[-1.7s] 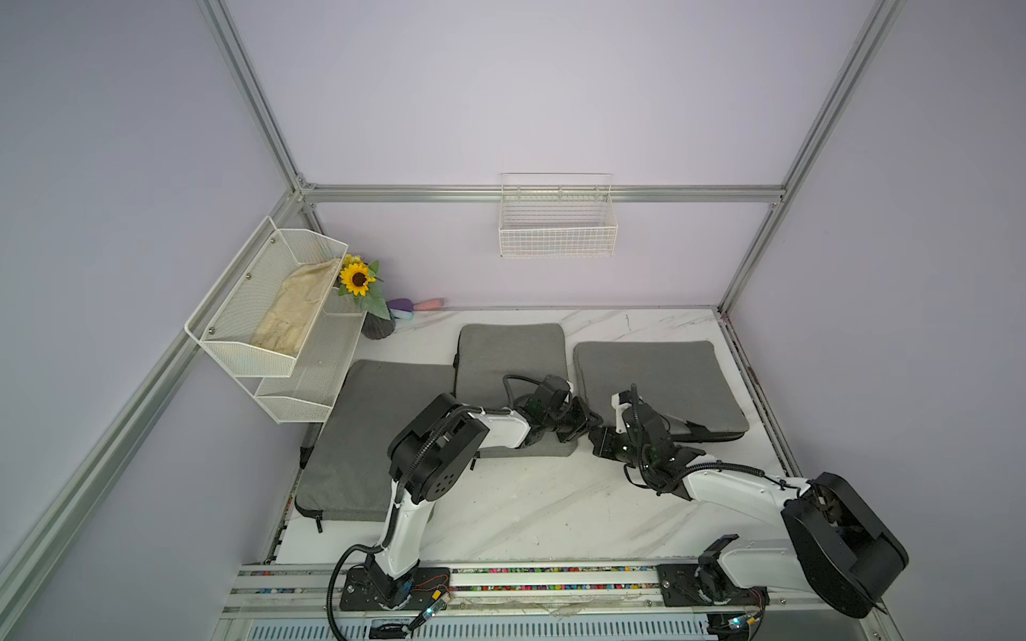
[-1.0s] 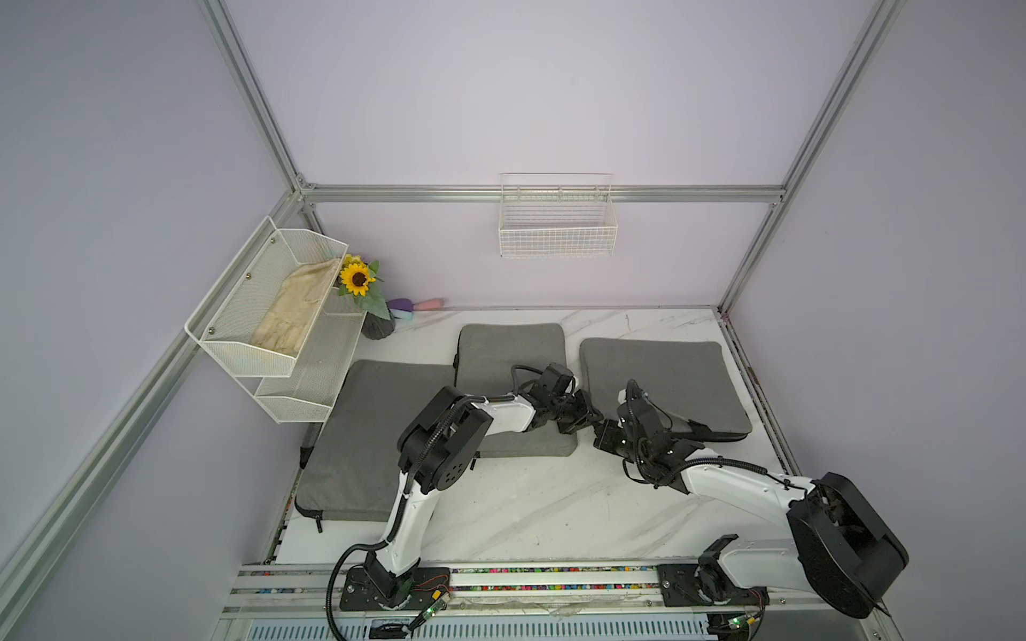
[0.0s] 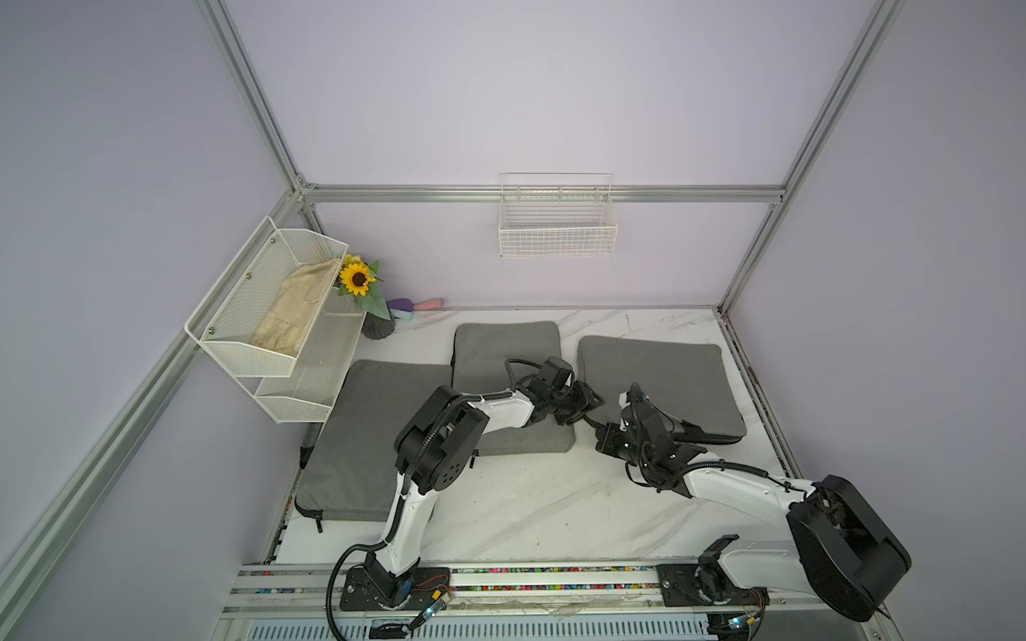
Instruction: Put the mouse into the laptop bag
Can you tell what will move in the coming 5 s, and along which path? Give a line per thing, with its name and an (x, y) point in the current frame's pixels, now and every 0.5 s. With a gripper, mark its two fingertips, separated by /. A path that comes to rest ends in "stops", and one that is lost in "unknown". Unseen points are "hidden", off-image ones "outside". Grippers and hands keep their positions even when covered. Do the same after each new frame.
grey laptop bag with black handles: (657, 386) (655, 386) (661, 390) (647, 382) (635, 375) (630, 376) (627, 376) (626, 376) (624, 375) (626, 376) (632, 379)
robot's left gripper: (591, 412)/(604, 402) (585, 405)/(585, 404) (590, 396)/(591, 395) (575, 386)/(576, 386) (565, 386)/(566, 385) (563, 384)/(564, 383) (548, 369)/(549, 369) (536, 351)/(542, 347) (552, 384)/(580, 369) (585, 427)/(609, 413) (607, 409)/(609, 408)
robot's right gripper: (599, 431)/(599, 431) (613, 433)/(613, 433) (619, 427)/(619, 427) (606, 425)/(606, 425) (613, 424)/(613, 424) (619, 423)/(620, 424) (624, 427)/(625, 427) (639, 429)/(639, 429) (635, 440)/(635, 440) stops

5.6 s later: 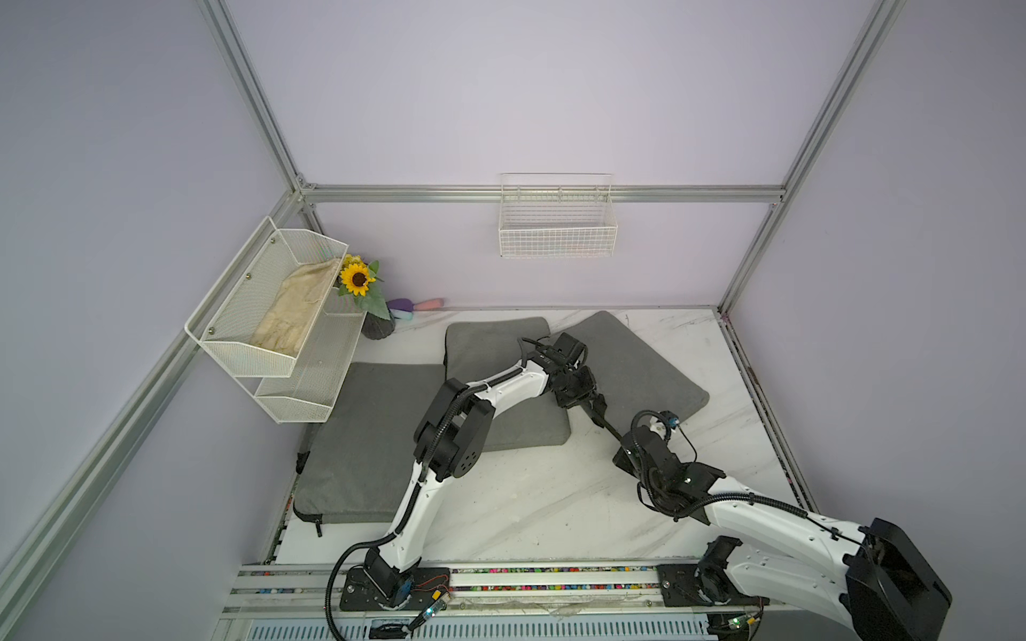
robot's left gripper: (593, 396)/(596, 395) (589, 389)/(592, 387) (575, 391)/(596, 384) (586, 422)/(614, 413) (571, 422)/(602, 410) (537, 387)/(569, 370) (536, 391)/(566, 375) (575, 432)/(604, 421) (599, 428)/(602, 427) (595, 420)/(597, 419) (592, 416)/(594, 415)
robot's right gripper: (628, 445)/(628, 445) (616, 452)/(616, 452) (597, 451)/(597, 451) (593, 444)/(593, 444) (587, 454)/(600, 458) (578, 445)/(594, 451) (587, 449)/(587, 449) (586, 448)/(586, 448) (586, 453)/(587, 453) (600, 448)/(601, 448) (601, 444)/(601, 445)

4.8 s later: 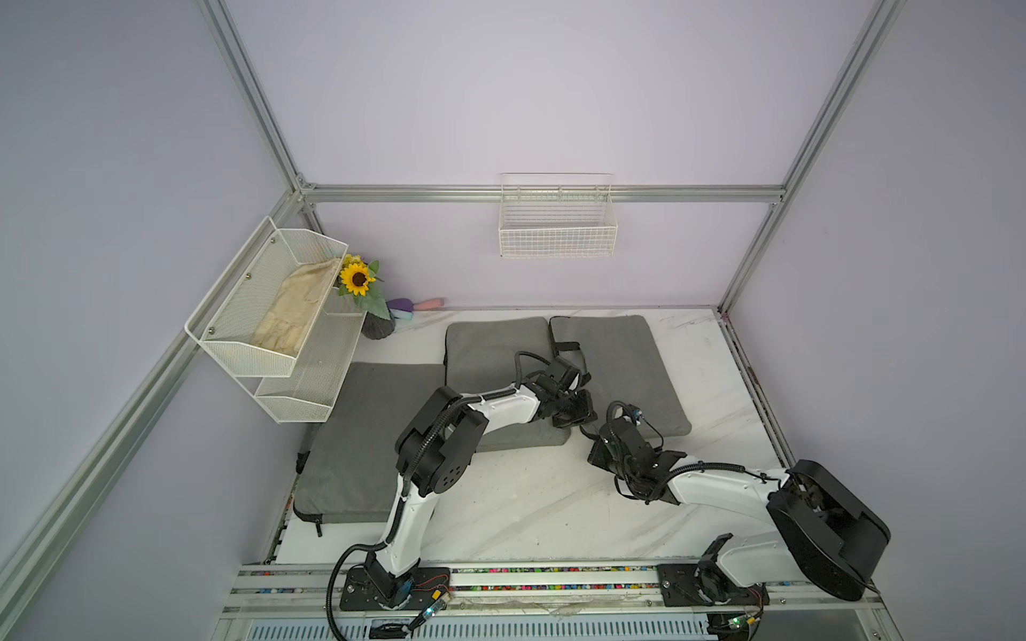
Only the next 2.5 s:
robot's left gripper: (593, 417)/(595, 416) (597, 411)/(599, 410) (579, 401)/(608, 391) (487, 350)/(524, 335) (380, 425)/(425, 411) (361, 439)/(403, 424)
robot's right gripper: (598, 445)/(599, 445) (607, 439)/(608, 440) (605, 428)/(636, 444) (632, 366)/(665, 382) (631, 394)/(672, 395) (651, 373)/(689, 378)

